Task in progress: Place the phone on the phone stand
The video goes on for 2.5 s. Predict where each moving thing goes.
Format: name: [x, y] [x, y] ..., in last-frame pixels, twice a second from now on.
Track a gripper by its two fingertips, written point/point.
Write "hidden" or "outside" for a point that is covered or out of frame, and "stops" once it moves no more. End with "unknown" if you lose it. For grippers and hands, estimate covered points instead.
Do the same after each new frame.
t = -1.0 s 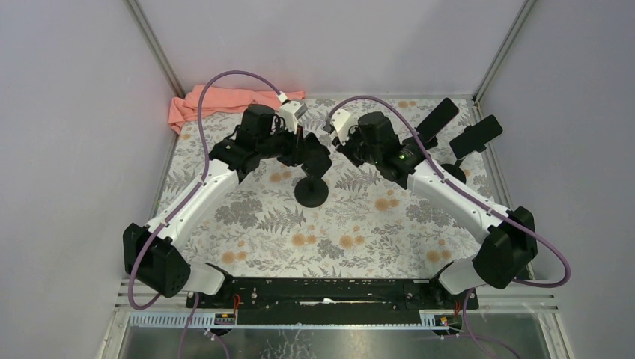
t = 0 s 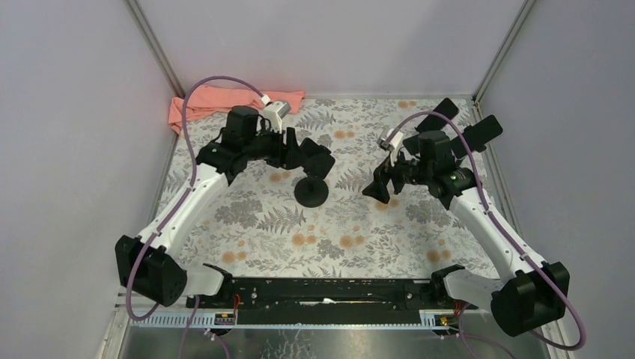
left gripper: [310, 150]/[311, 159] [288, 169]/[299, 181] [260, 160]/[278, 174] [257, 144]/[277, 162] [256, 136]/[275, 157] [255, 142]/[274, 163]
right gripper: [362, 192]/[374, 175] [375, 195]/[389, 175] [395, 159]/[403, 143] [406, 141]/[414, 131] [413, 129]/[422, 123] [413, 129]/[422, 123]

